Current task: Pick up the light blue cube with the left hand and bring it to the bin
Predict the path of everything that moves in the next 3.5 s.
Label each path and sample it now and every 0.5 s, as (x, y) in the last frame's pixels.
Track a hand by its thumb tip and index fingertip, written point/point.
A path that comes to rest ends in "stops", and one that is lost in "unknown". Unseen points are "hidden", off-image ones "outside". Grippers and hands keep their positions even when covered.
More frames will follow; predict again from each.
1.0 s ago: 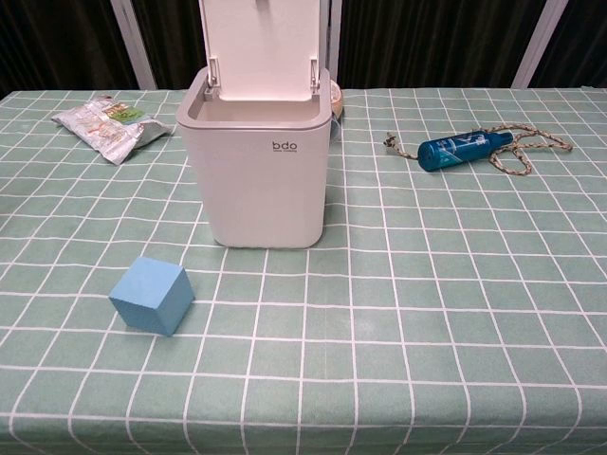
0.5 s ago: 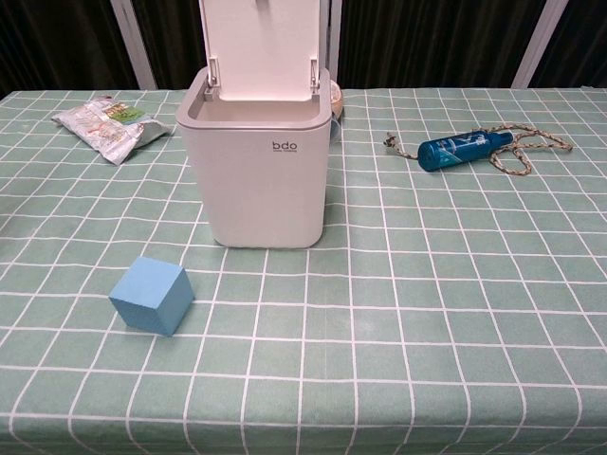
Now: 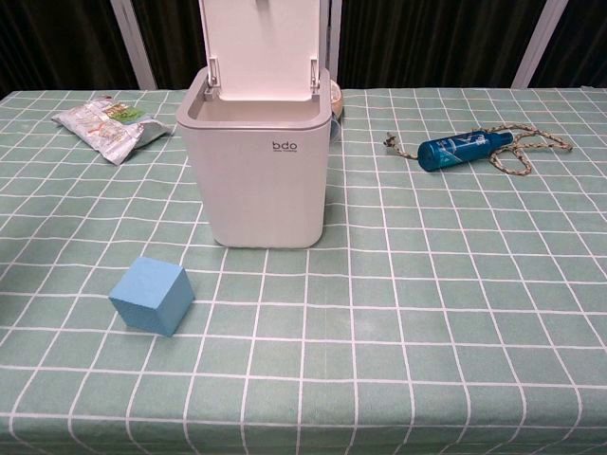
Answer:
light blue cube: (153, 296) (153, 296) (153, 296) (153, 296) (144, 303) (56, 220) (72, 63) (190, 22)
left robot hand: outside (1, 345)/(101, 206) (64, 352)/(158, 237) (104, 349)/(184, 261) (127, 334)/(177, 277) (45, 252)/(87, 196) (70, 95)/(103, 35) (187, 50)/(212, 2)

